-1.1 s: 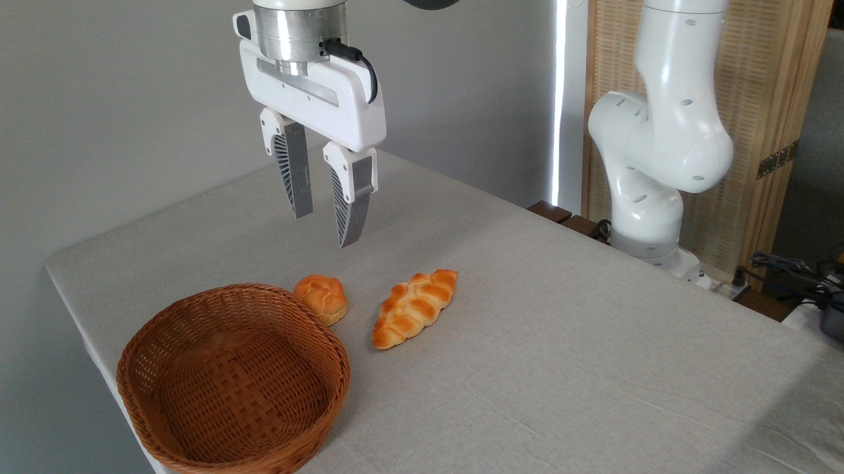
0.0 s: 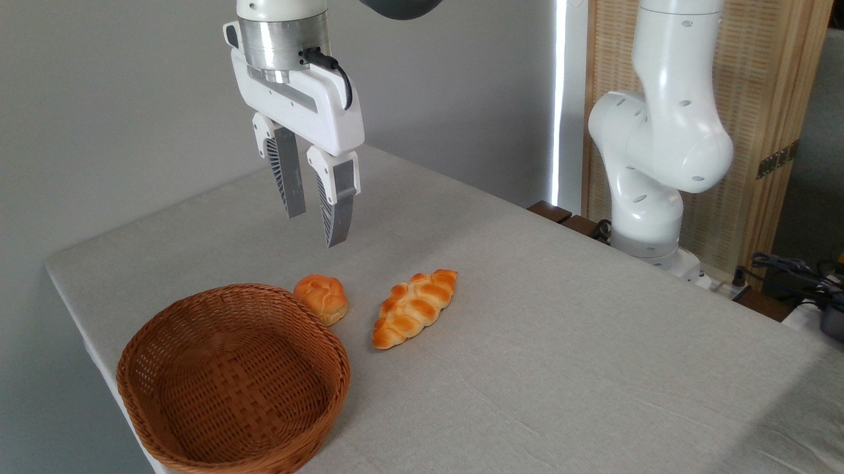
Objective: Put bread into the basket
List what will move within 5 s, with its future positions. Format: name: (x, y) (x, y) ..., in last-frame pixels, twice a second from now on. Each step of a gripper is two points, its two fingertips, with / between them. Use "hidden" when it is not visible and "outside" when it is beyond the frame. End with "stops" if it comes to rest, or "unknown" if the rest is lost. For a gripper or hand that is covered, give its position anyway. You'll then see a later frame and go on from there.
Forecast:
robot gripper: (297, 216)/(338, 244) (292, 214)/(336, 243) (291, 215)/(338, 245) (291, 215)/(338, 245) (291, 215)/(338, 245) (291, 216)/(338, 246) (292, 218)/(339, 248) (296, 220)/(343, 250) (303, 223)/(344, 251) (310, 245)/(342, 274) (314, 269)/(346, 298)

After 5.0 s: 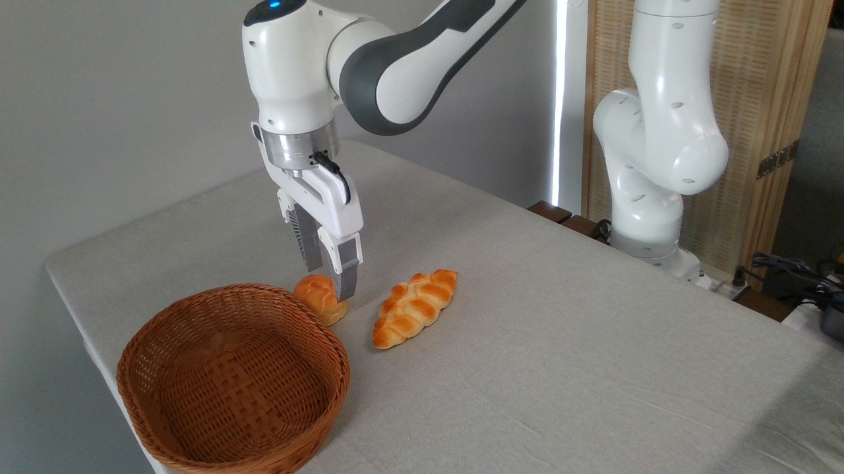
round bread roll: (320, 300) (320, 300) (319, 300) (318, 299) (323, 294) (335, 282) (273, 245) (219, 279) (225, 332) (227, 353) (227, 353)
robot gripper: (315, 269)/(347, 298) (307, 273)/(336, 303) (307, 276)/(333, 304) (306, 279)/(330, 306) (312, 275)/(333, 299) (327, 262)/(346, 279) (268, 225)/(287, 244) (218, 259)/(237, 279) (214, 258)/(241, 289) (244, 233)/(279, 266) (282, 227)/(322, 255)

